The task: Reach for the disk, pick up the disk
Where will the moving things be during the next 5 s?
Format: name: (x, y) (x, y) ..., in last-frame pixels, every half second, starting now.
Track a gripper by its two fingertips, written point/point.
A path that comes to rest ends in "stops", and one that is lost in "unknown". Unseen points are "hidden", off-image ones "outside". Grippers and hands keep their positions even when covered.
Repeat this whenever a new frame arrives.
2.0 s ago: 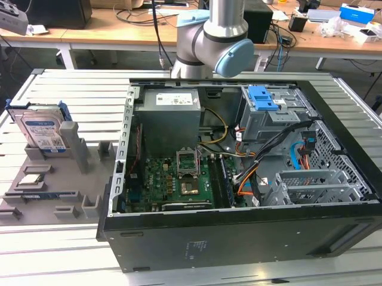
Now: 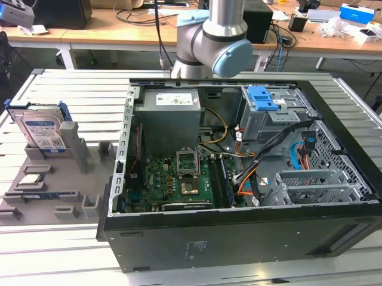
black two-finger gripper: (0, 105)/(8, 91) (1, 103)/(11, 89) (2, 101)/(13, 88) (6, 105)/(17, 91) (10, 109)/(22, 95) (16, 112)/(27, 99) (21, 116)/(31, 104) (24, 120)/(34, 108) (27, 123)/(35, 111) (29, 127)/(37, 115) (30, 128)/(36, 118)

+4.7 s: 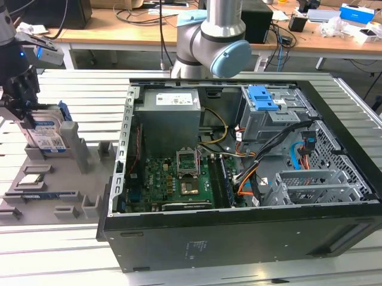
hard disk in blue caddy: (43, 129) (43, 128) (44, 128) (44, 127) (44, 127) (44, 127) (44, 127) (43, 125) (42, 123) (42, 120) (40, 118)
black two-finger gripper: (29, 128)/(37, 117) (30, 128)/(36, 118) (30, 128)/(34, 119) (30, 127)/(33, 120) (30, 127)/(33, 120) (30, 127)/(33, 120) (30, 127)/(33, 120) (29, 125)/(32, 118) (28, 123)/(31, 116) (26, 120)/(30, 113) (25, 117)/(28, 110)

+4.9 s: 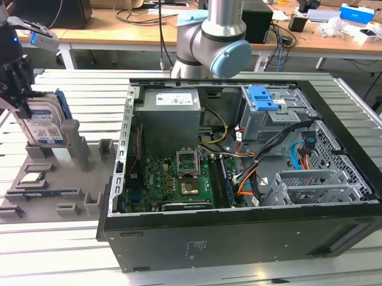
hard disk in blue caddy: (41, 119) (40, 116) (39, 113) (38, 109) (36, 105) (35, 102) (34, 98) (33, 94) (31, 88) (30, 82) (28, 76)
black two-finger gripper: (25, 118)/(29, 111) (24, 115)/(27, 108) (22, 112)/(26, 105) (20, 107)/(23, 100) (18, 103)/(21, 96) (15, 99)/(19, 92) (13, 95)/(17, 88) (11, 90)/(15, 83) (8, 84)/(12, 77) (5, 78)/(9, 70) (2, 71)/(7, 64)

